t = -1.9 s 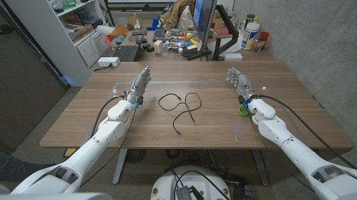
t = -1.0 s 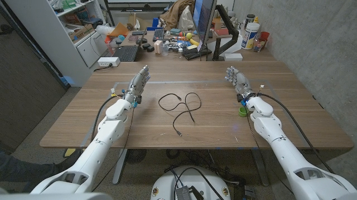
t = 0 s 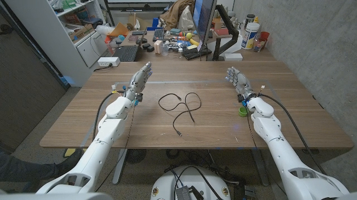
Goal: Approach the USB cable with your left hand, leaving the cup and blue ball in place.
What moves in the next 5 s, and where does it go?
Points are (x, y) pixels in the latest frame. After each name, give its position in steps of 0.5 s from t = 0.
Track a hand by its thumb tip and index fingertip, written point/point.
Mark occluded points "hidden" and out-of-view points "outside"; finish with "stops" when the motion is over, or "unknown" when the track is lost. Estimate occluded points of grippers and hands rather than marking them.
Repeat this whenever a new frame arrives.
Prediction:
left robot hand: (150, 62)/(151, 64) (152, 61)/(153, 62) (153, 59)/(153, 60) (154, 58)/(154, 58) (156, 57)/(155, 57) (159, 58)/(158, 57) (161, 60)/(160, 58) (161, 61)/(161, 58) (163, 63)/(163, 59) (166, 66)/(166, 61) (170, 69)/(170, 63)
right robot hand: (232, 67)/(228, 69) (233, 66)/(229, 68) (234, 66)/(229, 67) (234, 65)/(229, 66) (234, 64)/(229, 65) (234, 63)/(229, 64) stops

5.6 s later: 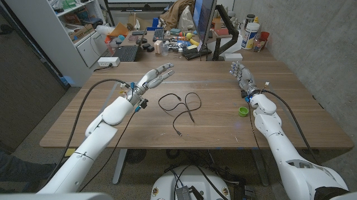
left robot hand: (174, 72)/(173, 65) (175, 72)/(175, 65) (177, 73)/(177, 65) (179, 75)/(179, 66) (181, 77)/(181, 68) (183, 78)/(183, 69) (184, 79)/(185, 70) (184, 81)/(186, 72) (184, 82)/(187, 73) (185, 84)/(188, 76) (187, 87)/(189, 79)

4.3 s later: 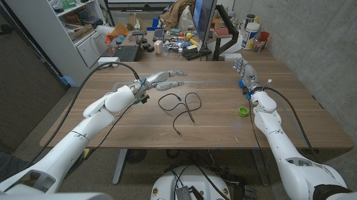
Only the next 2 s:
left robot hand: (184, 83)/(187, 74) (186, 86)/(189, 78) (187, 89)/(190, 81) (188, 91)/(191, 84) (189, 93)/(192, 87)

